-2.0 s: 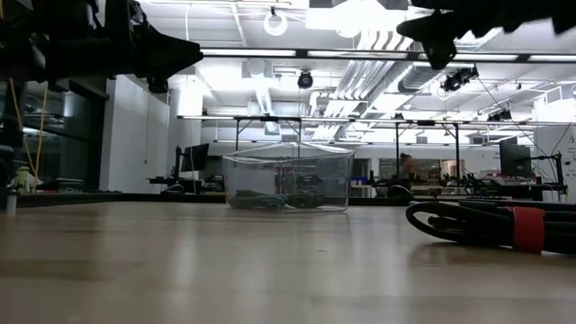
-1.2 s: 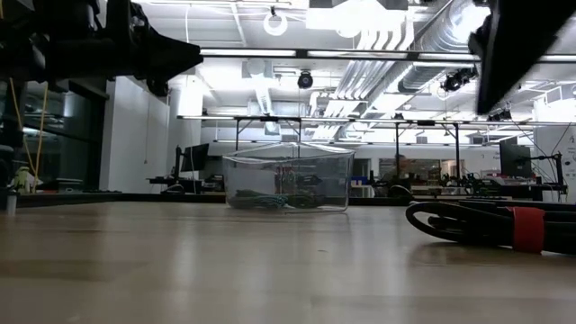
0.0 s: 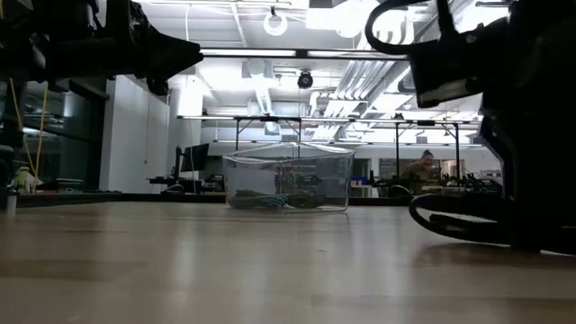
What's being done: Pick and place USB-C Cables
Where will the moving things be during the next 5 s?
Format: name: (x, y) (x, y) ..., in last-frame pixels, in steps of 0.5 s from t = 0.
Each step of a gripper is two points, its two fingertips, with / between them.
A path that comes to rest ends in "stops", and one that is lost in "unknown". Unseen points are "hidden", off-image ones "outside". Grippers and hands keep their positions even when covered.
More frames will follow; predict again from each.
black coiled cable with red strap: (511, 224) (497, 108) (436, 79) (374, 50) (374, 47) (372, 55) (344, 55) (322, 95) (303, 145) (290, 178) (286, 183)
robot's right gripper: (529, 259)/(523, 253) (479, 122)/(479, 123) (376, 52)/(375, 55) (360, 56)/(360, 58) (361, 53)/(360, 55) (359, 58)/(358, 60) (347, 63)/(347, 65) (266, 97)/(267, 98) (275, 171)/(276, 171) (282, 182)/(287, 183) (280, 182)/(289, 183)

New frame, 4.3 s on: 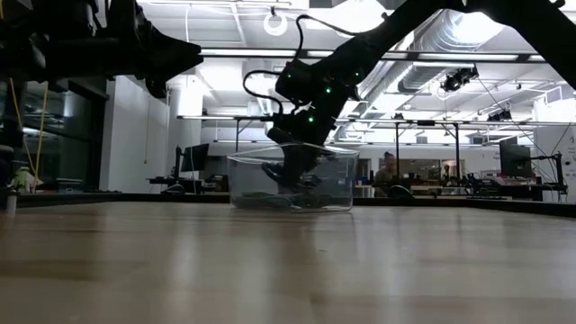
black coiled cable with red strap: (292, 176) (288, 181) (284, 187) stops
robot's left gripper: (201, 56)/(199, 50) (201, 57)/(199, 50) (201, 57)/(199, 51) (201, 58)/(200, 52) (201, 59)/(200, 53) (201, 60)/(200, 54) (201, 60)/(200, 54) (201, 62)/(200, 56) (191, 56)/(191, 56) (178, 59)/(178, 59) (157, 73)/(157, 73)
robot's right gripper: (284, 183)/(285, 183) (280, 182)/(289, 183) (283, 171)/(293, 173) (305, 114)/(312, 120) (354, 40)/(352, 54) (362, 25)/(359, 40) (362, 26)/(358, 40) (362, 28)/(358, 42) (363, 37)/(359, 51) stops

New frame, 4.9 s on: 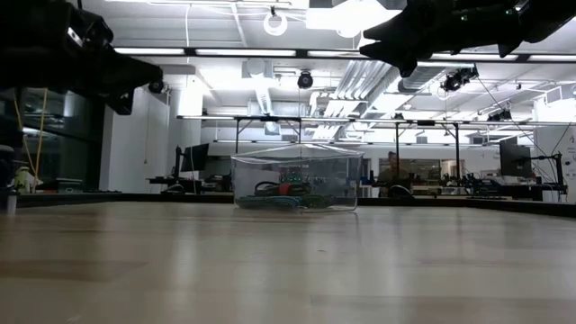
robot's left gripper: (160, 69)/(160, 69) (146, 73)/(146, 73) (143, 67)/(143, 67) stops
robot's right gripper: (363, 37)/(360, 51) (363, 40)/(360, 54) (364, 43)/(361, 58) (401, 45)/(401, 46) (433, 52)/(433, 52) (445, 74)/(445, 74) (442, 103)/(442, 103) stops

